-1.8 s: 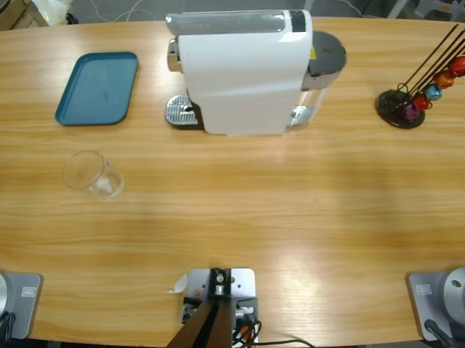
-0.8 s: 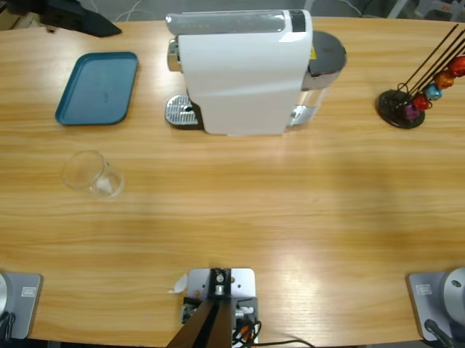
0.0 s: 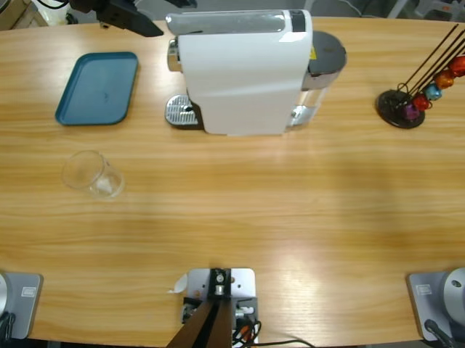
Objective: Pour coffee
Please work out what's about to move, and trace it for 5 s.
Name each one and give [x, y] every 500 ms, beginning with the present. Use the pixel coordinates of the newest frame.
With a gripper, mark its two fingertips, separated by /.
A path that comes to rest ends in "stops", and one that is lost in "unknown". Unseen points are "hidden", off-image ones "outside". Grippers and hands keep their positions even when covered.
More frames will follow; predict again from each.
silver coffee machine lever: [225, 22] [226, 22] [226, 22] [226, 22] [228, 16] [248, 10] [281, 7] stops
robot's left gripper: [154, 19]/outside [159, 15]/outside [167, 6]/[167, 6] [167, 4]/[167, 4] outside outside outside [46, 51]/[91, 98] [47, 57]/[92, 104] [49, 63]/[93, 110] [51, 73]/[94, 120]
robot's right gripper: outside outside outside outside outside outside outside outside [452, 76]/outside [461, 71]/outside [462, 71]/outside

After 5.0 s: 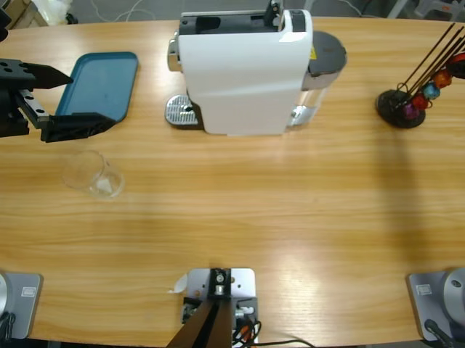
red coffee capsule: [458, 64] [463, 55] hidden hidden hidden [200, 20] [201, 20] [200, 21] [200, 21] hidden hidden
robot's left gripper: [51, 73]/[94, 120] [53, 91]/[95, 135] [55, 101]/[95, 143] [44, 94]/[85, 137] [35, 89]/[77, 133] [36, 94]/[78, 139] [37, 103]/[78, 147] [38, 107]/[78, 151] [37, 110]/[77, 154] [37, 113]/[77, 157] [38, 116]/[77, 158]
robot's right gripper: [462, 71]/outside outside outside outside [216, 3]/outside [220, 8]/outside [214, 30]/outside [206, 0]/outside [204, 1]/outside [208, 14]/outside [208, 17]/[213, 8]

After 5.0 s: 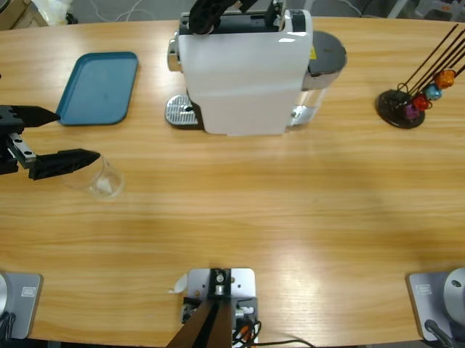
red coffee capsule: hidden [193, 17] [191, 12] [189, 7] [190, 6] [191, 7] [191, 15] [191, 15] [192, 15] [197, 21] [196, 22]
robot's right gripper: [208, 17]/[213, 8] [203, 5]/[204, 4] outside [206, 1]/[206, 1] outside outside [210, 10]/[210, 10] [210, 12]/[210, 12] [210, 13]/[212, 14] [199, 19]/[228, 24] [181, 17]/[226, 17]

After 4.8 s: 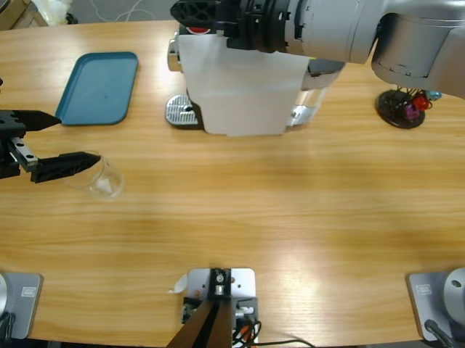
robot's left gripper: [39, 120]/[78, 161] [39, 120]/[78, 161] [39, 119]/[78, 160] [40, 120]/[79, 161] [41, 124]/[79, 164] [41, 127]/[79, 168] [41, 128]/[80, 169] [41, 128]/[80, 168] [43, 124]/[81, 164] [37, 118]/[74, 160] [16, 109]/[53, 153]
robot's right gripper: [191, 15]/[231, 21] outside outside [181, 3]/outside [187, 10]/outside [197, 17]/[203, 10] [201, 13]/[208, 6] [198, 27]/outside outside [251, 24]/[251, 24] outside

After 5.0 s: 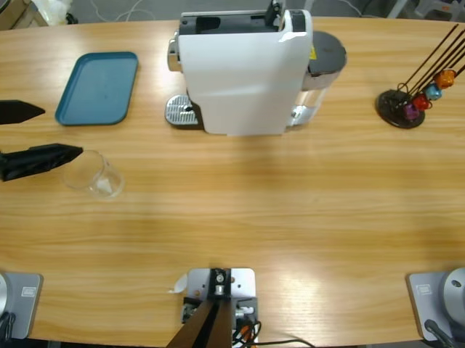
silver coffee machine lever: [282, 7] [280, 7] [272, 6] [255, 7] [227, 12] [226, 17] [225, 21] stops
clear glass cup: [93, 175] [93, 175] [93, 175] [93, 175] [93, 175] [93, 175] [93, 175] [92, 174] [91, 174] [90, 173] [97, 154]
robot's left gripper: [16, 109]/[53, 153] outside/[18, 156] outside/[13, 157] outside/[13, 161] outside/[14, 162] outside/[20, 162] outside/[29, 150] outside/[32, 202] [47, 170]/[86, 191] [68, 172]/[100, 186] [78, 174]/[89, 178]
robot's right gripper: outside outside outside outside outside [192, 27]/[192, 27] outside [223, 41]/[300, 15] [261, 73]/[330, 47] [264, 94]/[330, 66] [258, 99]/[323, 71]

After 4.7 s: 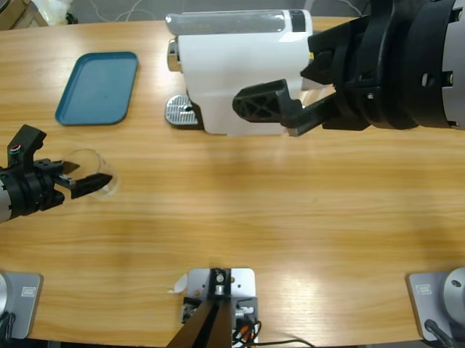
clear glass cup: [89, 173] [102, 142] [120, 113] [156, 95] [171, 87] [173, 93] stops
robot's left gripper: [70, 172]/[95, 183] [80, 170]/[89, 177] [111, 94]/[118, 105] [149, 87]/[155, 96] [169, 79]/[175, 88] [165, 71]/[184, 102] [149, 66]/[170, 97] [61, 83]/[94, 116] [18, 122]/[55, 148] [22, 123]/[59, 149] [25, 125]/[63, 149]
robot's right gripper: [261, 97]/[326, 69] [259, 102]/[323, 74] [267, 102]/[328, 78] [285, 97]/[342, 79] [287, 95]/[343, 78] [287, 95]/[343, 78] [287, 94]/[342, 78] outside outside outside outside

